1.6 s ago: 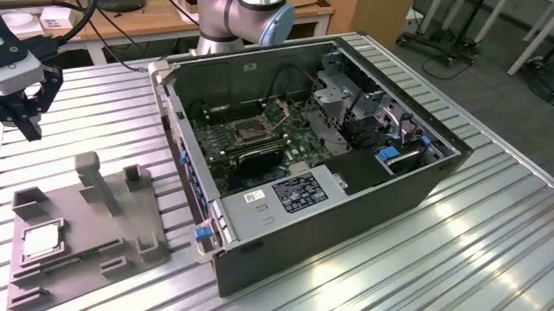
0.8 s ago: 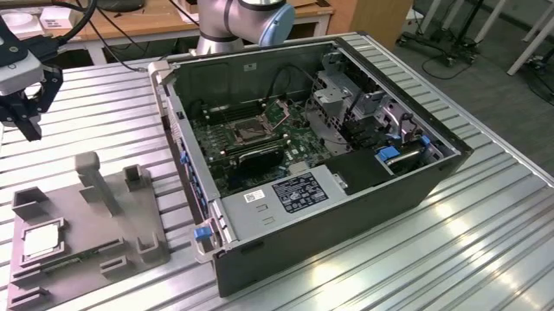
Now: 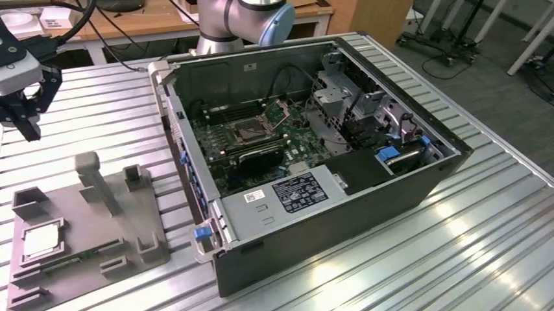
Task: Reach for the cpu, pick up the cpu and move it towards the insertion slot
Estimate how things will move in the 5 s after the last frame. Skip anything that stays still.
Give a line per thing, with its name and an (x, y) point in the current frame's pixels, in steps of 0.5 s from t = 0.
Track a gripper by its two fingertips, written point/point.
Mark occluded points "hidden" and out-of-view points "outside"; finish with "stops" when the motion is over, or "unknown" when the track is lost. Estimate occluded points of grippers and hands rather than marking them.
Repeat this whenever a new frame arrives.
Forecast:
gripper: (38, 136)/(37, 136) (35, 137)/(34, 137) (32, 137)/(32, 137) (32, 137)/(31, 137) (31, 137)/(30, 138) (27, 138)/(26, 138) (22, 139)/(22, 139) (16, 141)/(16, 141) (7, 143)/(6, 143) (1, 145)/(1, 145) outside

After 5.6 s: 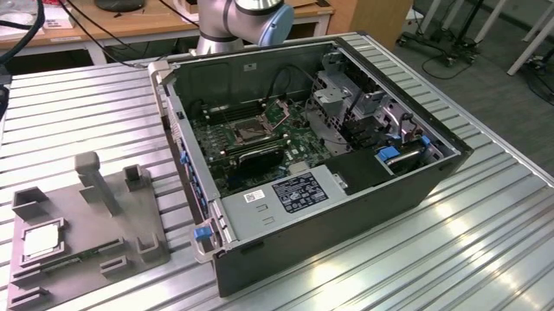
gripper: outside outside (3, 163)/outside (14, 165)/outside (24, 166)/outside (33, 167)/outside (36, 171)/outside (37, 179)/outside (38, 187)/outside (41, 191)/outside (44, 195)/outside

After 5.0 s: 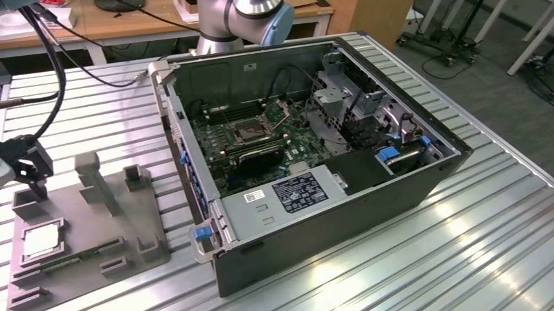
gripper: (44, 195)/outside (45, 200)/outside (49, 204)/outside (52, 207)/outside (53, 208)/outside (53, 208)/outside (53, 208)/outside (55, 211)/(2, 228) (58, 217)/(5, 234) (60, 223)/(9, 240) (62, 225)/(12, 242)

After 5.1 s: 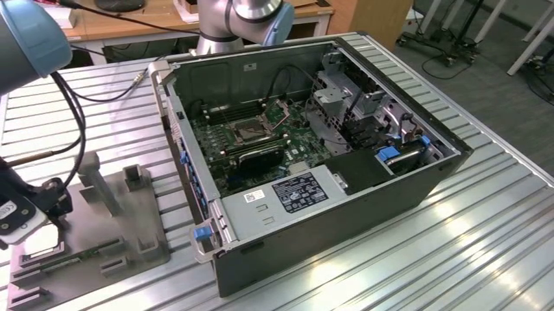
gripper: (63, 225)/(12, 242) (65, 227)/(15, 244) (66, 229)/(17, 246) (67, 230)/(18, 247) (68, 231)/(19, 247) (68, 231)/(19, 247) (66, 233)/(23, 247) (65, 233)/(25, 246) (63, 234)/(29, 246) stops

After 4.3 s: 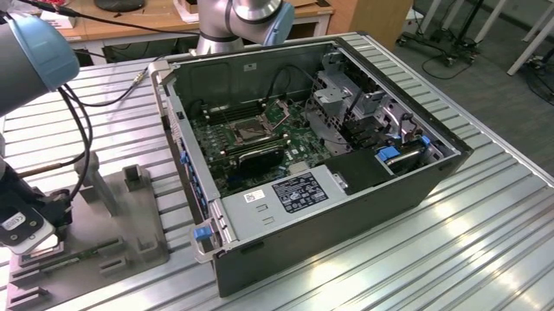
silver CPU in gray holder: (41, 241) (40, 240) (39, 239) (39, 238) (38, 237) (38, 236) (37, 235) (35, 233) stops
gripper: (63, 235)/(30, 245) (62, 234)/(30, 244) (61, 232)/(28, 243) (60, 231)/(26, 242) (60, 231)/(26, 242) (60, 231)/(26, 242) (59, 230)/(25, 241) (57, 228)/(23, 239) stops

